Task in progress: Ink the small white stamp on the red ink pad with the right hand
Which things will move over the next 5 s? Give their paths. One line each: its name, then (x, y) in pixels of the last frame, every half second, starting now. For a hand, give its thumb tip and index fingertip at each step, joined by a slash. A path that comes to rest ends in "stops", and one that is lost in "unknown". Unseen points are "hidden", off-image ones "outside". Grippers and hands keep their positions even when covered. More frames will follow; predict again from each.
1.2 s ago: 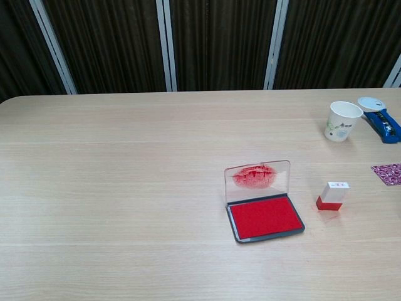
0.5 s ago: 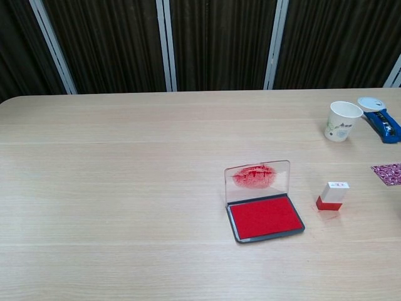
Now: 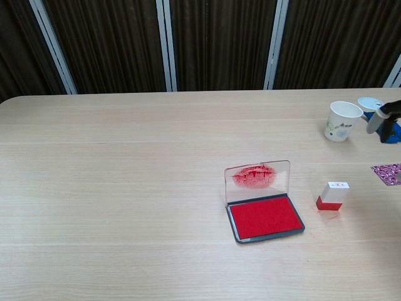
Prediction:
small white stamp with red base: (332, 196) (332, 196) (332, 196) (332, 196) (332, 194) (315, 176) (289, 188) (280, 203) (280, 209) (281, 207) (289, 194)
right robot hand: (397, 177)/(369, 131) (348, 190)/(335, 162) (335, 195)/(325, 174) (334, 195)/(328, 179) (333, 191)/(330, 180) (319, 174)/(315, 162) (292, 187)/(285, 175) (280, 202)/(273, 191) (280, 209)/(274, 198) (281, 209)/(274, 196) (290, 195)/(284, 183)

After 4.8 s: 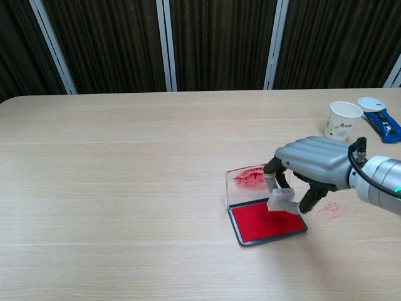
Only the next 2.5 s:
small white stamp with red base: (280, 203) (308, 176) (335, 191) (337, 196) stops
right robot hand: (281, 204)/(274, 191) (310, 177)/(304, 166) (336, 191)/(330, 181) (339, 196)/(330, 185) (341, 195)/(325, 180) (381, 174)/(345, 115)

